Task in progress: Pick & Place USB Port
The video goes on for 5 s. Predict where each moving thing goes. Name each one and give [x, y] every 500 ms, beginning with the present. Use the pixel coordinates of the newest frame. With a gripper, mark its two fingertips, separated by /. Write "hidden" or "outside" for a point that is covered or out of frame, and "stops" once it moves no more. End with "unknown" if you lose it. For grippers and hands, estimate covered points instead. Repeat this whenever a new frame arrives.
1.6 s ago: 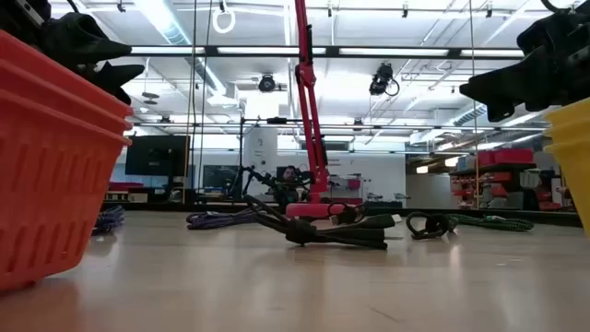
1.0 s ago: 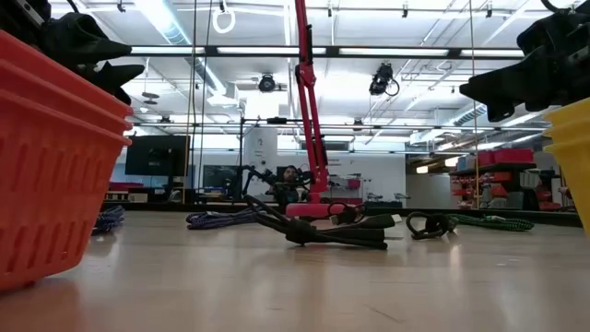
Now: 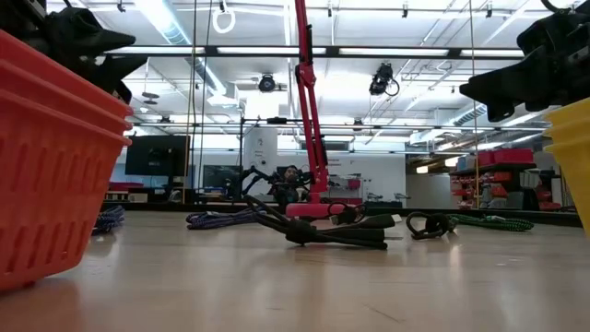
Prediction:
green braided cord: [487, 222] [487, 222] [487, 222] [487, 222] [487, 222] [487, 222] [487, 222] [477, 216] [436, 171] [348, 38] hidden
robot's left gripper: [147, 57]/[136, 41] [158, 66]/[151, 51] [171, 95]/[169, 82] [179, 86]/[178, 72] [180, 93]/[178, 80] [180, 93]/[178, 80] [180, 94]/[178, 81] [180, 97]/[178, 84] [180, 100]/[179, 87] [180, 101]/[179, 88] [177, 98]/[174, 83]
robot's right gripper: [468, 85]/[460, 91] [461, 49]/[456, 57] [452, 43]/[453, 49] [454, 166]/[455, 167] [472, 202]/[472, 203] [474, 206]/[476, 208] [476, 220]/[482, 220] [472, 230]/[476, 229] [405, 166]/[405, 166] [327, 14]/[327, 15] outside

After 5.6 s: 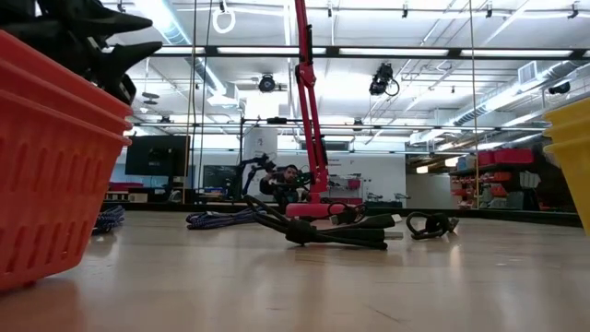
green braided cord: hidden hidden hidden hidden hidden [554, 35] [569, 95] [575, 93] stops
robot's left gripper: [160, 44]/[150, 24] outside outside outside outside outside outside outside outside outside outside
robot's right gripper: outside outside outside outside outside outside outside outside [567, 15]/[560, 41] [423, 112]/[424, 106] [405, 213]/[400, 204]

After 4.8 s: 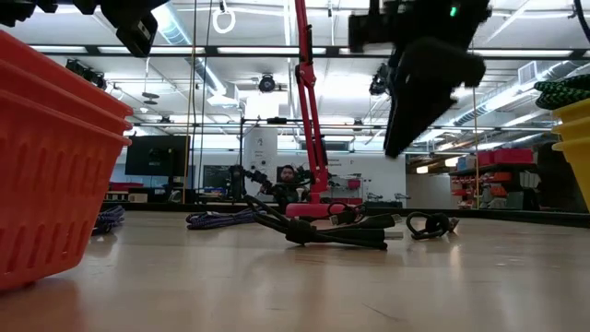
small black USB cable: [432, 226] [458, 225] [472, 229] [472, 229] [472, 229] [483, 231] [490, 230] [450, 174] hidden hidden hidden
robot's left gripper: outside outside outside [185, 0]/outside [185, 0]/outside [184, 1]/outside [185, 1]/outside outside outside outside outside
robot's right gripper: [391, 166]/[389, 159] [416, 232]/[410, 222] [402, 229]/[398, 221] [416, 196]/[408, 200] [452, 212]/[440, 209] [465, 239]/[451, 235] [453, 240]/[452, 239] [382, 93]/[381, 93] outside outside outside

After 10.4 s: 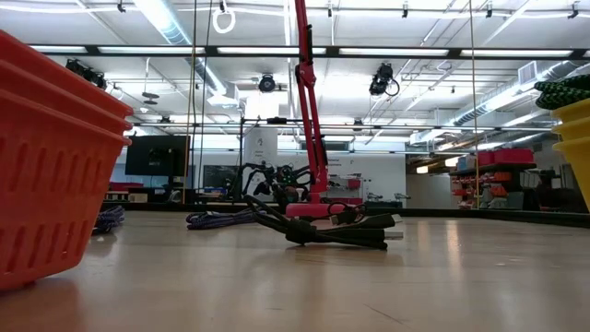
bundled black USB cable: [323, 230] [323, 230] [323, 230] [323, 230] [323, 230] [322, 228] [319, 209] [313, 153] hidden hidden hidden
robot's left gripper: outside outside outside [103, 7]/outside outside outside outside outside outside outside outside
robot's right gripper: outside outside [363, 6]/[364, 12] [365, 55]/[360, 68] [354, 159]/[349, 164] [376, 208]/[370, 210] [388, 233]/[384, 234] [378, 206]/[378, 207] [347, 28]/[347, 29] outside outside

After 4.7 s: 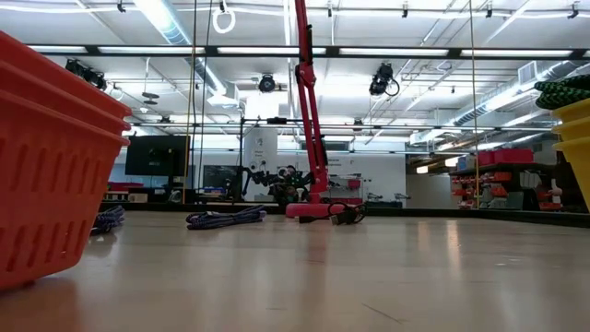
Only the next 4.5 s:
robot's right gripper: outside outside outside outside outside outside outside outside [395, 7]/[395, 10] [395, 7]/[395, 11]

